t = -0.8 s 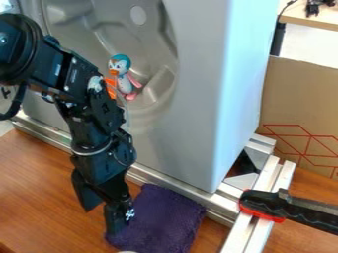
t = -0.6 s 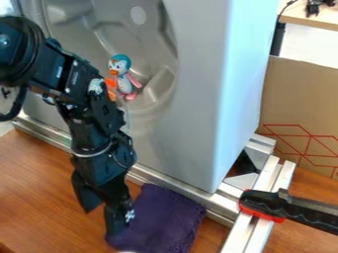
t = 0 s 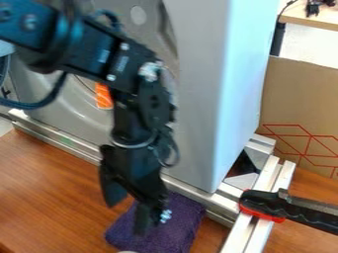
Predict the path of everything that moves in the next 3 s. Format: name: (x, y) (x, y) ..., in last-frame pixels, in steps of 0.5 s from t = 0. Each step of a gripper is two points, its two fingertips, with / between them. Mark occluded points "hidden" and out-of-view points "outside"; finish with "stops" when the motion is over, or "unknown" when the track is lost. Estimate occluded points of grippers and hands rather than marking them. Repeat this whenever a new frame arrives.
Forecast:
tin can with green and yellow label: (126, 251) (126, 251) (126, 251) (124, 251) (84, 249) (48, 242) (25, 235)
black robot gripper: (112, 206)/(139, 235) (172, 243)/(209, 251) outside outside outside outside (44, 245)/(76, 251)

